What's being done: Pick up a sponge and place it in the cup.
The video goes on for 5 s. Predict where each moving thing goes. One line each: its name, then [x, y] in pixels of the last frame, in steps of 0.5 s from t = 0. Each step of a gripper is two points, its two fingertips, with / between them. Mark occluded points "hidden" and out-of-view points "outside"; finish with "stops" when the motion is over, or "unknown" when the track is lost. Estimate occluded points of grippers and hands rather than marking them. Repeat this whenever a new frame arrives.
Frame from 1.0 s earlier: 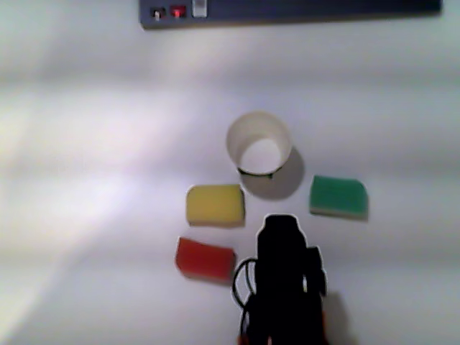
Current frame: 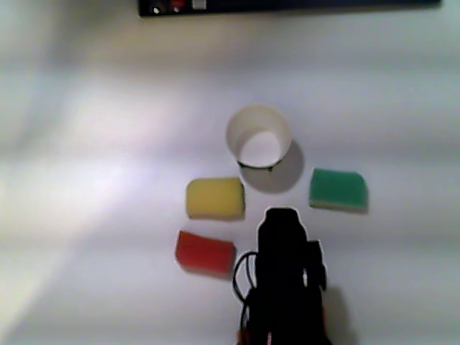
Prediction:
black robot gripper: [280, 232]/[280, 242] [280, 231]/[280, 241] [280, 230]/[280, 240] [280, 229]/[280, 240] [281, 229]/[281, 239] [282, 227]/[282, 237] [264, 220]/[266, 230] [233, 217]/[238, 226] [190, 221]/[197, 228] [188, 227]/[198, 239] [206, 225]/[207, 260]

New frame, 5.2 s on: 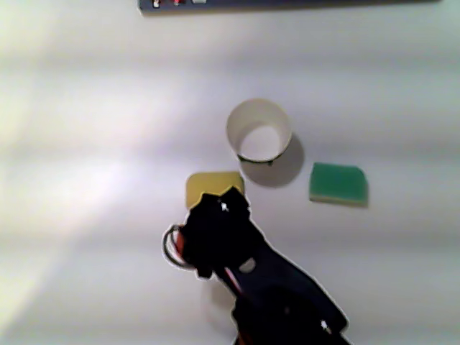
red sponge: [206, 252] [206, 252] hidden [203, 210] [213, 137] [251, 109] [252, 126] [254, 137] stops
black robot gripper: [211, 221]/[206, 270] [208, 224]/[198, 270] [208, 240]/[203, 257] [203, 201]/[202, 218] [211, 129]/[216, 145] [247, 101]/[255, 116] [244, 107]/[259, 135] [234, 132]/[247, 158] [257, 178]/[260, 195] [279, 203]/[279, 215] [279, 206]/[278, 217]

